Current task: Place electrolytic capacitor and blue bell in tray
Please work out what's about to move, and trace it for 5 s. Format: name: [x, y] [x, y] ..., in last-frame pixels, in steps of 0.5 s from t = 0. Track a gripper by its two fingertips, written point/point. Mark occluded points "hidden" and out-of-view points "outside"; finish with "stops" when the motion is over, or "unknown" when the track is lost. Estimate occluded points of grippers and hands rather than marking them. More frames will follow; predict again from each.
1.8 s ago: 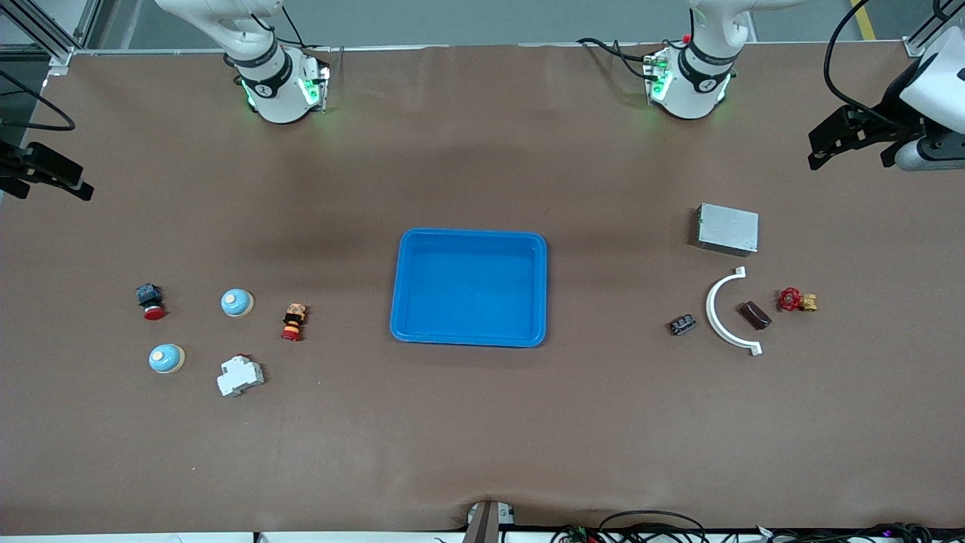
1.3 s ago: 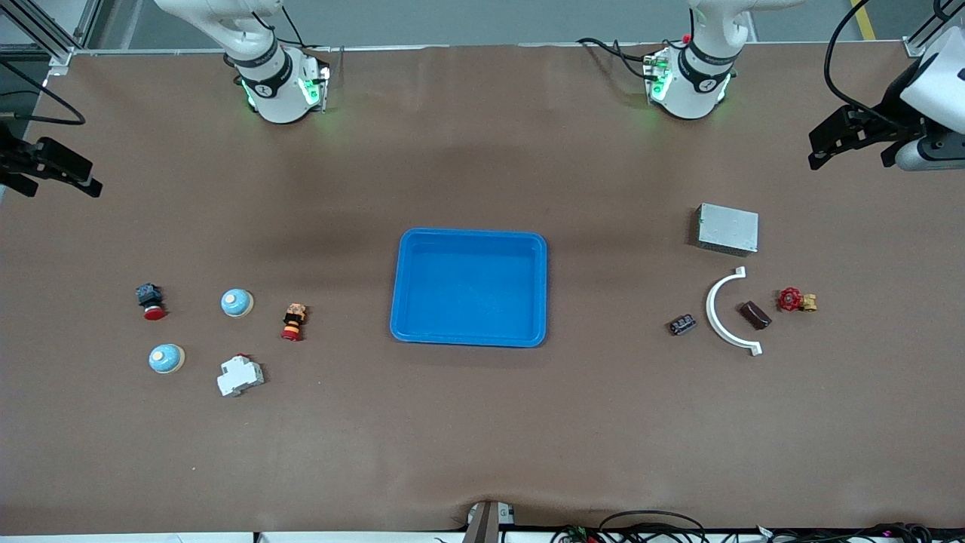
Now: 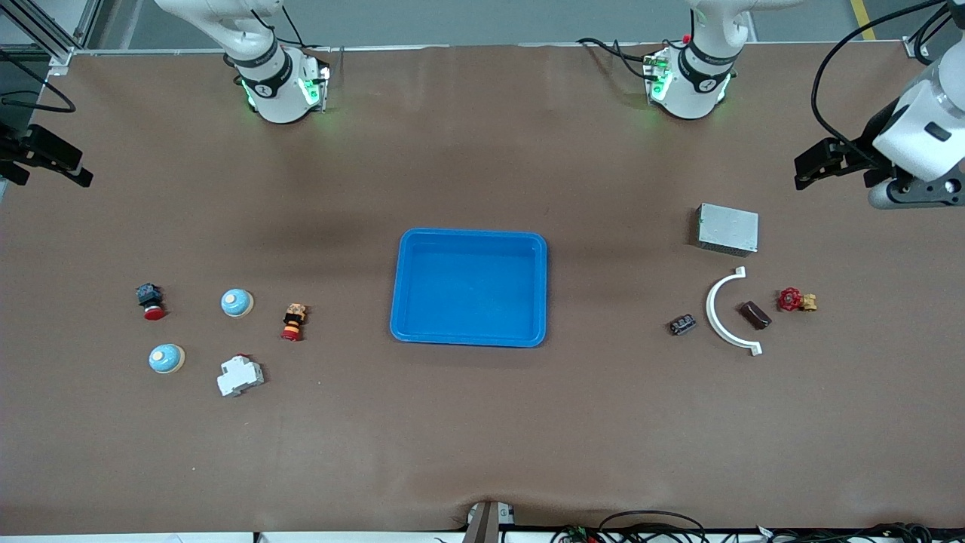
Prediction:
blue bell: [237, 303] [237, 303] [237, 303] [237, 303] [237, 303] [237, 303] [237, 303] [237, 303] [259, 287] [290, 268] [362, 254]
black electrolytic capacitor: [682, 324] [682, 324] [682, 324] [682, 324] [682, 324] [682, 324] [682, 324] [682, 324] [682, 326] [682, 327] [652, 319]
robot's left gripper: [799, 185]/[862, 182] [787, 210]/[846, 206] [784, 223]/[843, 218] [771, 228]/[829, 224] [738, 253]/[790, 248] [713, 301]/[755, 293] [668, 326]/[700, 306] [666, 333]/[696, 313] [666, 333]/[696, 315] [674, 333]/[692, 321] [651, 323]/[672, 312]
robot's right gripper: [30, 181]/[89, 182] [29, 180]/[88, 182] [30, 181]/[89, 183] [113, 251]/[160, 254] [172, 279]/[213, 281] [199, 299]/[237, 301] [214, 305]/[252, 307] [220, 305]/[254, 307] [234, 298]/[259, 301] [282, 265]/[308, 273] [357, 248]/[379, 261]

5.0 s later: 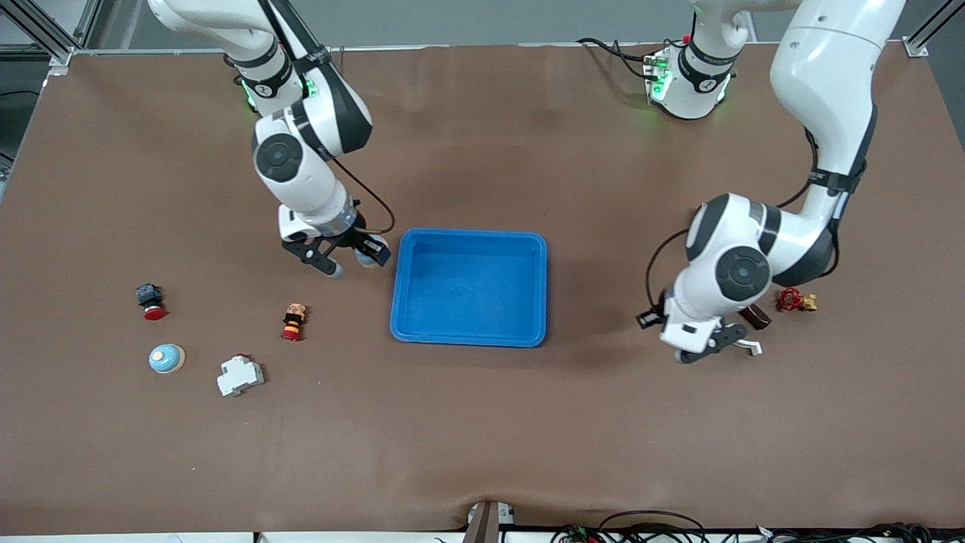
blue bell: [366, 253] [422, 264] [436, 274] stops
black electrolytic capacitor: [650, 318] hidden hidden hidden hidden [501, 305] stops
robot's left gripper: [646, 321]/[668, 311] [554, 296]/[578, 291] [508, 296]/[530, 292] [499, 298]/[522, 294] [533, 314]/[575, 303] [690, 322]/[740, 315] [768, 307]/[814, 308] [742, 289]/[782, 290] [716, 282]/[755, 283] [709, 276]/[747, 276] [700, 273]/[738, 274]
robot's right gripper: [360, 248]/[382, 261] [423, 254]/[443, 268] [428, 269]/[449, 283] [423, 269]/[451, 289] [403, 268]/[436, 293] [318, 286]/[359, 306] [252, 304]/[295, 316] [180, 301]/[226, 306] [95, 312]/[141, 307] [96, 329]/[142, 323] [104, 354]/[149, 350]

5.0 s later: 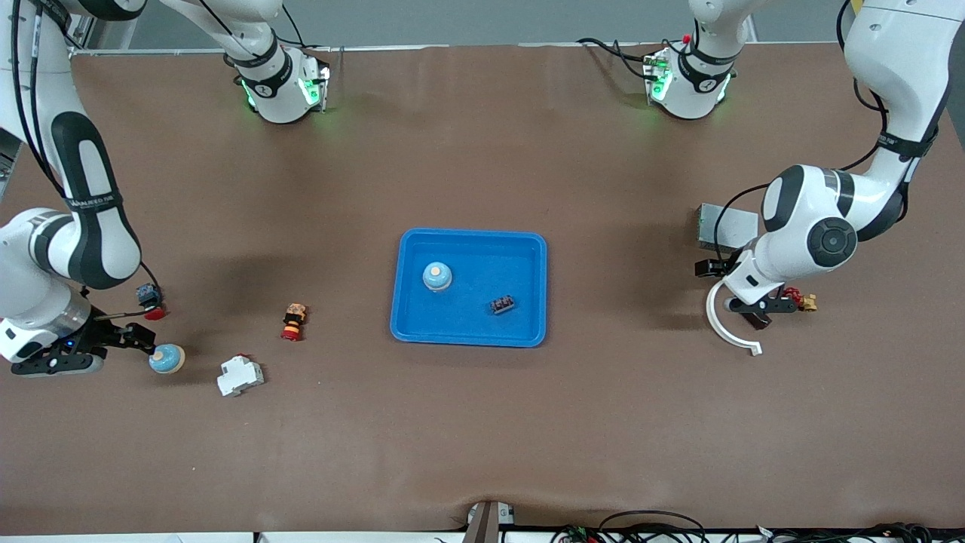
blue bell: [166, 359] [166, 359] [166, 359] [166, 359] [166, 359] [188, 350] [248, 323] [314, 304] [369, 301] [405, 302] [419, 307]
robot's left gripper: [700, 273]/[738, 274] [703, 275]/[739, 275] [709, 276]/[746, 277] [716, 295]/[749, 294] [718, 304]/[750, 302] [741, 307]/[770, 302] [746, 311]/[761, 308] [760, 310]/[773, 307] [725, 298]/[739, 295] [619, 275]/[633, 272] [530, 258]/[543, 256]
robot's right gripper: [105, 355]/[150, 351] [136, 367]/[177, 365] [140, 367]/[181, 364] [145, 366]/[184, 363] [150, 370]/[177, 366] [175, 359]/[202, 357] [228, 328]/[255, 332] [298, 308]/[325, 318] [359, 303]/[382, 317] [392, 296]/[413, 311] [412, 300]/[432, 315]

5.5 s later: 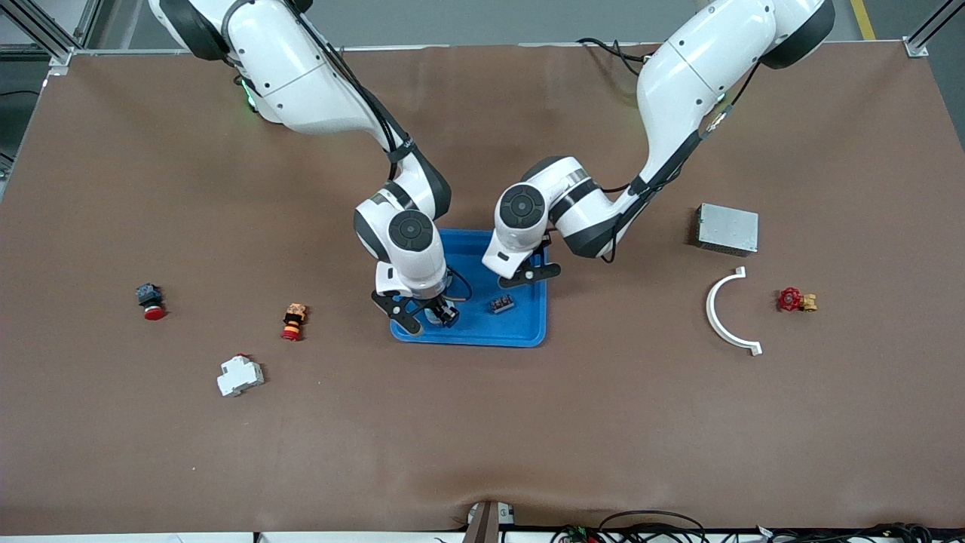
robot's left gripper: [510, 255]/[522, 252] [515, 271]/[550, 260] [585, 289]/[631, 275] [667, 284]/[722, 273] [766, 237]/[832, 226] [764, 210]/[827, 202] [771, 186]/[837, 181] [777, 164]/[846, 160] [778, 160]/[847, 156] [804, 162]/[873, 159] [814, 164]/[883, 160]
robot's right gripper: [425, 306]/[444, 322] [426, 308]/[445, 324] [421, 311]/[442, 326] [412, 308]/[441, 331] [407, 302]/[437, 327] [332, 308]/[374, 327] [186, 324]/[239, 321] [94, 306]/[152, 304] [75, 269]/[133, 272] [35, 238]/[93, 243] [34, 213]/[93, 218]

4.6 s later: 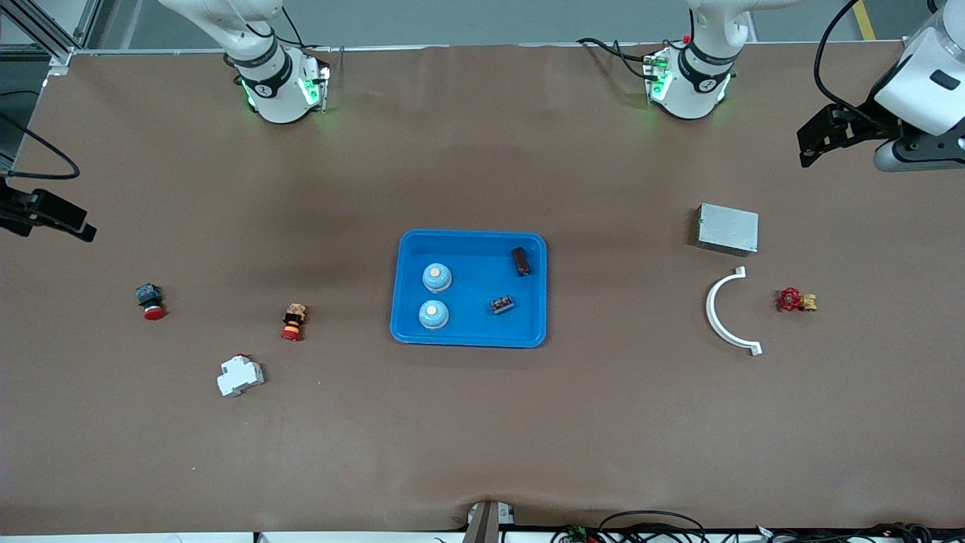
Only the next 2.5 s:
robot's left gripper: [805, 163]/[874, 159] [814, 164]/[883, 160] [814, 164]/[883, 160] [820, 162]/[889, 158] [831, 162]/[900, 159] [831, 168]/[900, 166]
robot's right gripper: [33, 232]/[92, 237] [37, 210]/[96, 215] [40, 203]/[99, 208] [43, 201]/[102, 206] [48, 204]/[107, 208] [53, 205]/[113, 208]

